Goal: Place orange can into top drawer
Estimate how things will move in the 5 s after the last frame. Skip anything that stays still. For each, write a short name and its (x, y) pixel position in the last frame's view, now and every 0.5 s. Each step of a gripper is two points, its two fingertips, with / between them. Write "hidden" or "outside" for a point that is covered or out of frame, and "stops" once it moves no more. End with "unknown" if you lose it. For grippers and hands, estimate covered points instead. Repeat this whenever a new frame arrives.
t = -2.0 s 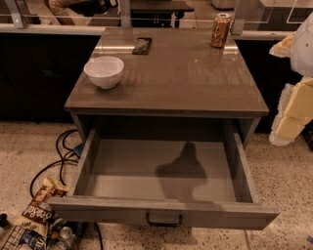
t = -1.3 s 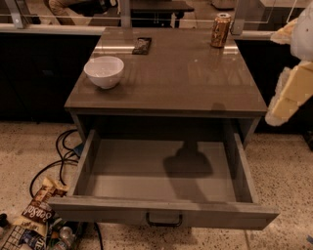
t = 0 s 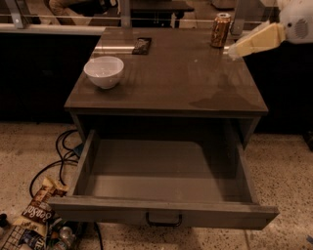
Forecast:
robot gripper: (231, 53)/(262, 1) (212, 64)/(242, 40) (205, 64)/(237, 50) (206, 58)/(238, 45) (206, 52)/(240, 41) (214, 41)/(249, 32) (221, 29)/(256, 24) (218, 28)/(254, 23) (209, 26)/(246, 20) (204, 22)/(242, 16) (204, 21)/(242, 15)

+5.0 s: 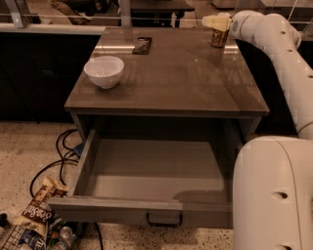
orange can: (221, 30) (221, 30) (221, 30) (221, 30) (221, 30) (218, 30) (210, 29) (208, 29) (207, 29) (205, 29) (210, 21)
robot gripper: (204, 21)/(242, 15) (196, 29)/(234, 19) (193, 32)/(232, 20) (191, 30)/(230, 21) (192, 22)/(237, 19) (196, 21)/(233, 19) (204, 19)/(221, 17) (203, 19)/(219, 17) (202, 19)/(219, 17) (200, 18)/(216, 16) (205, 10)/(223, 8)

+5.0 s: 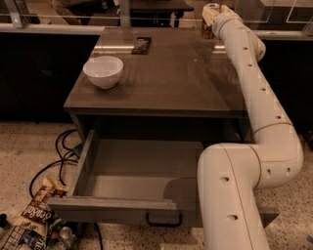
orange can: (210, 21) (225, 14) (241, 13) (250, 2) (256, 1) (262, 3) (265, 7) (267, 24) (272, 42) (270, 57) (257, 69)
robot gripper: (205, 10)/(223, 8) (219, 3)/(237, 0) (234, 0)/(253, 0) outside outside outside (262, 0)/(280, 0) (262, 7)/(283, 5) (268, 24)/(291, 21) (268, 40)/(290, 35) (258, 51)/(274, 47)

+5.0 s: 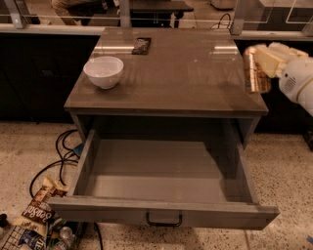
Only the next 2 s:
orange can: (257, 69) (264, 118) (258, 168) (271, 168) (277, 167)
robot gripper: (258, 51)/(274, 47) (248, 62)/(254, 59) (228, 58)/(235, 54) (220, 58)/(231, 52) (211, 61)/(233, 51)

